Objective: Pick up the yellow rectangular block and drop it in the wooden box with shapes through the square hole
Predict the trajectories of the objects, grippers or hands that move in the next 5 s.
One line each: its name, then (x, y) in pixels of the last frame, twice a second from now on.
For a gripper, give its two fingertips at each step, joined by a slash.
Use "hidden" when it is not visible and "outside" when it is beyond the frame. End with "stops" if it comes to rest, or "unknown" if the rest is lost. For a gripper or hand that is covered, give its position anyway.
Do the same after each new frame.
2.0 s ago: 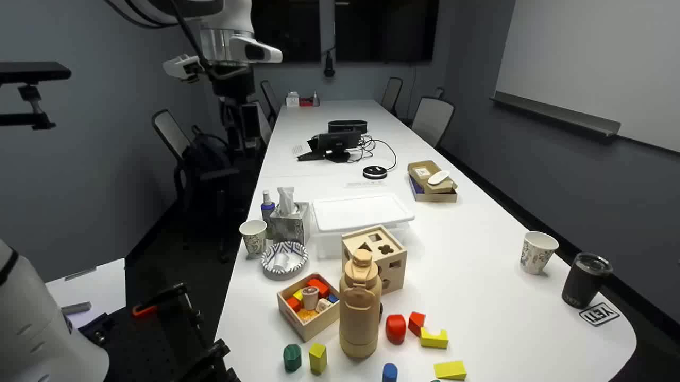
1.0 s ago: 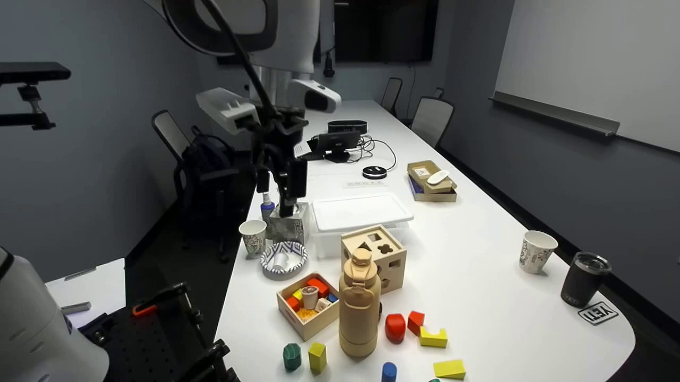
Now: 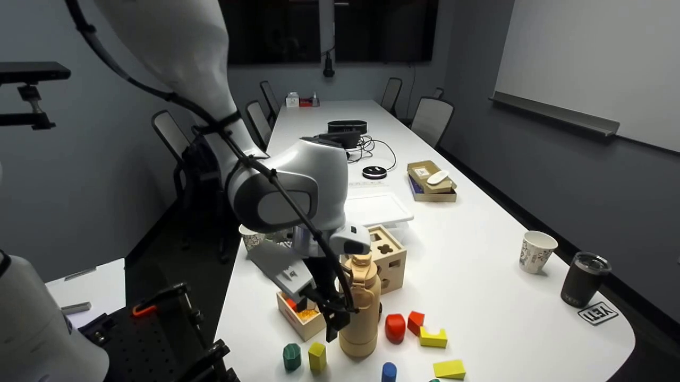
yellow rectangular block: (318, 358) (318, 358) (318, 358) (318, 358) (318, 358) (318, 358) (317, 357) (315, 356) (313, 354) (312, 353) (305, 348)
dark green block: (292, 358) (292, 358) (292, 358) (292, 358) (292, 358) (292, 358) (294, 363) (296, 372) (298, 380) stops
gripper: (333, 336)/(304, 310) (336, 359)/(304, 337) (331, 355)/(299, 336) (330, 351)/(298, 335) (334, 348)/(301, 335) (331, 347)/(298, 334) (318, 372)/(285, 358) (317, 369)/(284, 357) (321, 358)/(288, 348) (323, 354)/(296, 346) (315, 354)/(303, 351)

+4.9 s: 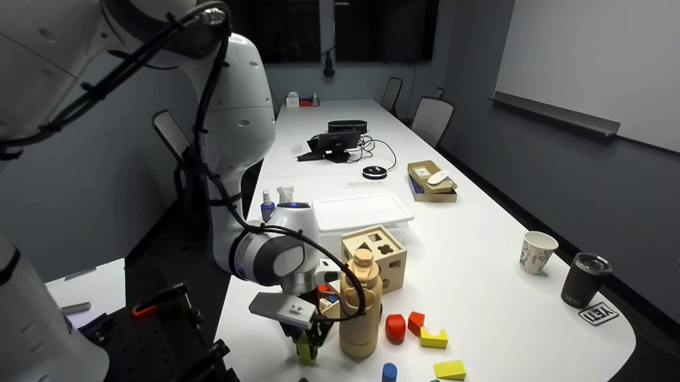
yellow rectangular block: (306, 349) (300, 341) (286, 305) (307, 243) (353, 172) (374, 187) (379, 207) (377, 217) (376, 223) (374, 227) (374, 229)
gripper: (315, 354)/(303, 351) (310, 351)/(299, 348) (295, 323)/(283, 319) (298, 234)/(287, 231) (360, 180)/(349, 177) (379, 194)/(370, 190) (383, 215)/(376, 210) (380, 225)/(374, 220) (378, 232)/(372, 227) (378, 236)/(372, 231) (377, 237)/(371, 232)

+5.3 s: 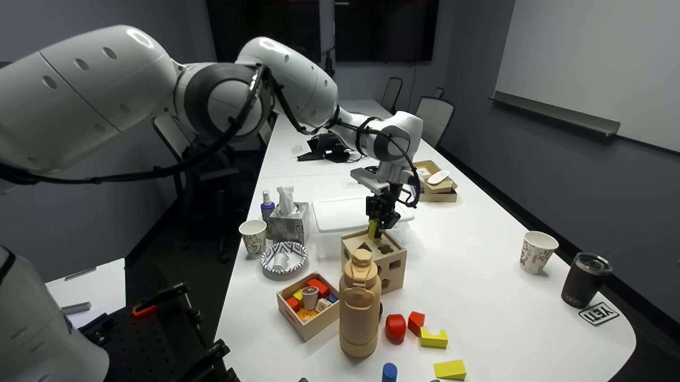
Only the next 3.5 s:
gripper: (377, 237)/(371, 232) (378, 237)/(372, 232) (378, 239)/(372, 234) (378, 239)/(371, 233) (390, 229)/(375, 215) (392, 212)/(377, 198) (390, 187)/(374, 175) (376, 176)/(359, 165)

